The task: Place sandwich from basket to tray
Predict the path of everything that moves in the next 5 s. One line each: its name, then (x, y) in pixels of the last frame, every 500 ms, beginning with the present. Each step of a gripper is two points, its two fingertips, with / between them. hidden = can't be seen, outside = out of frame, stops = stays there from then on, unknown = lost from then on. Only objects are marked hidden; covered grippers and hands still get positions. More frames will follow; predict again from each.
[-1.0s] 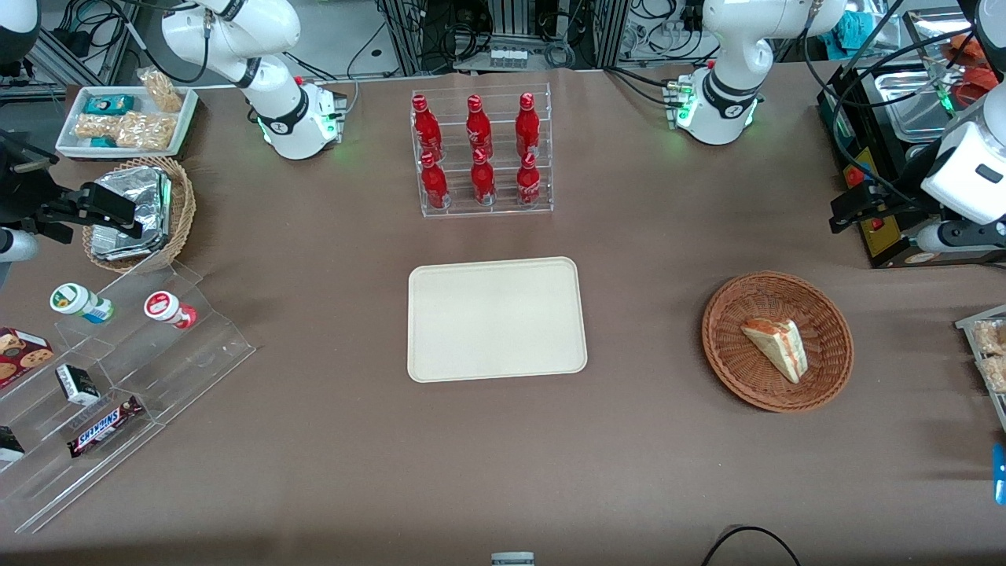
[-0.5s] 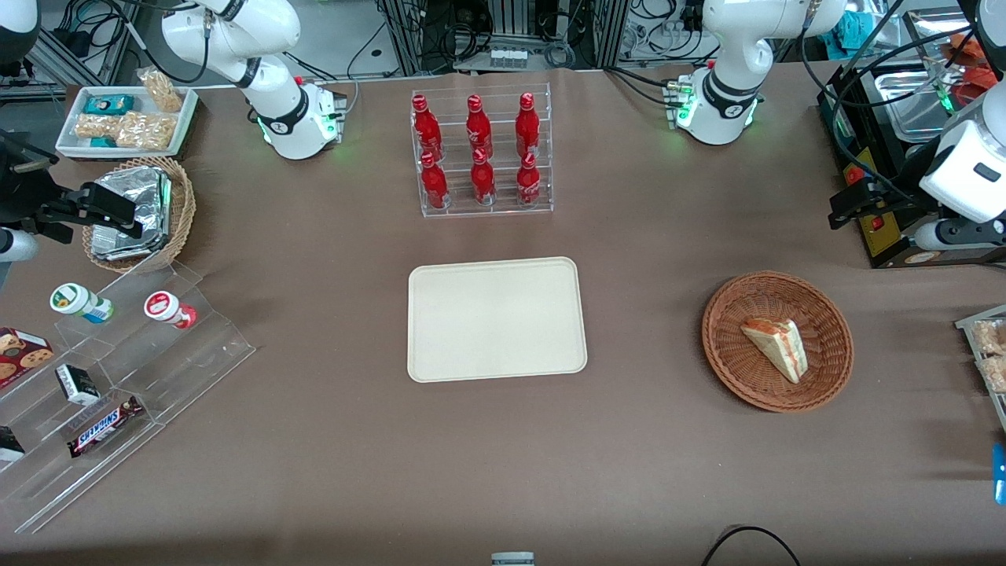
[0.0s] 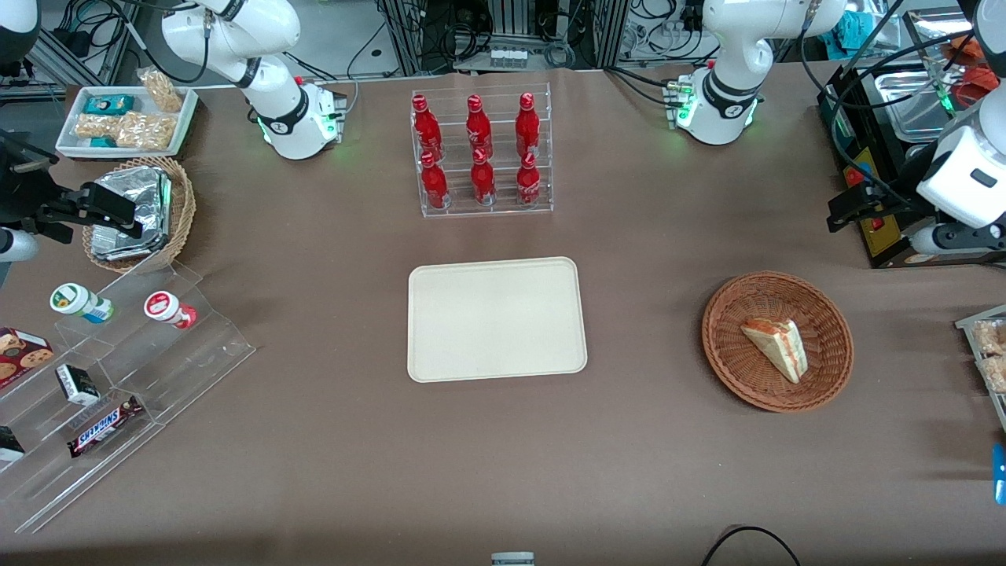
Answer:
wedge sandwich: (778, 346) (778, 346) (778, 346) (778, 346) (778, 346) (718, 341) (648, 336) (578, 330) (517, 328) (492, 320) (490, 315)
gripper: (832, 226)/(895, 222) (812, 254)/(869, 248) (796, 303)/(845, 295) (789, 339)/(825, 316) (772, 344)/(792, 317) (769, 329)/(776, 320) (699, 316)/(706, 314) (581, 304)/(588, 303) (506, 304)/(513, 302) (488, 299)/(495, 297) (477, 299)/(500, 293)

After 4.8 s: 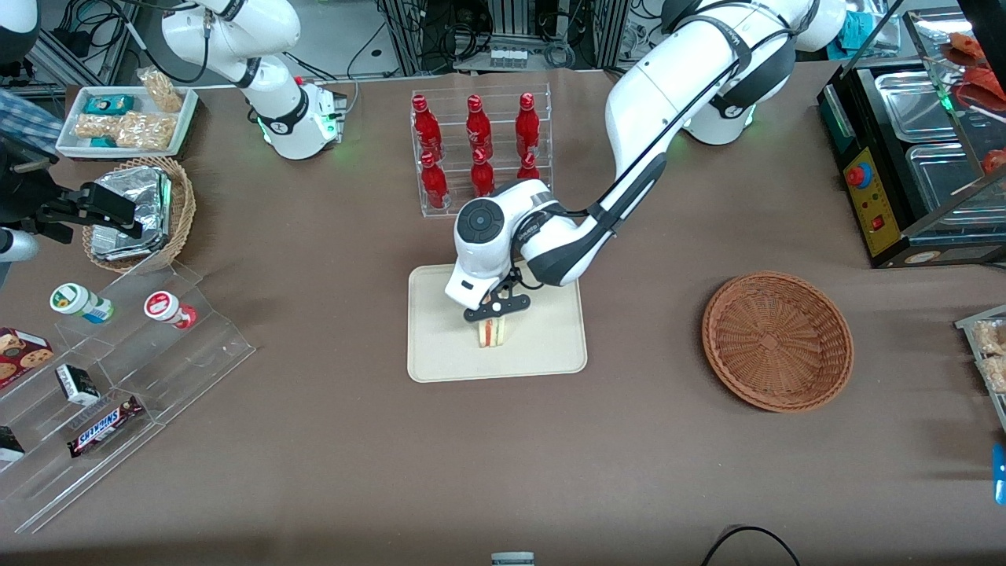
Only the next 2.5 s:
gripper: (484, 297)/(495, 294) (465, 302)/(504, 290) (520, 297)/(565, 276) (598, 306)/(644, 285) (672, 276)/(723, 261) (755, 238)/(814, 234)

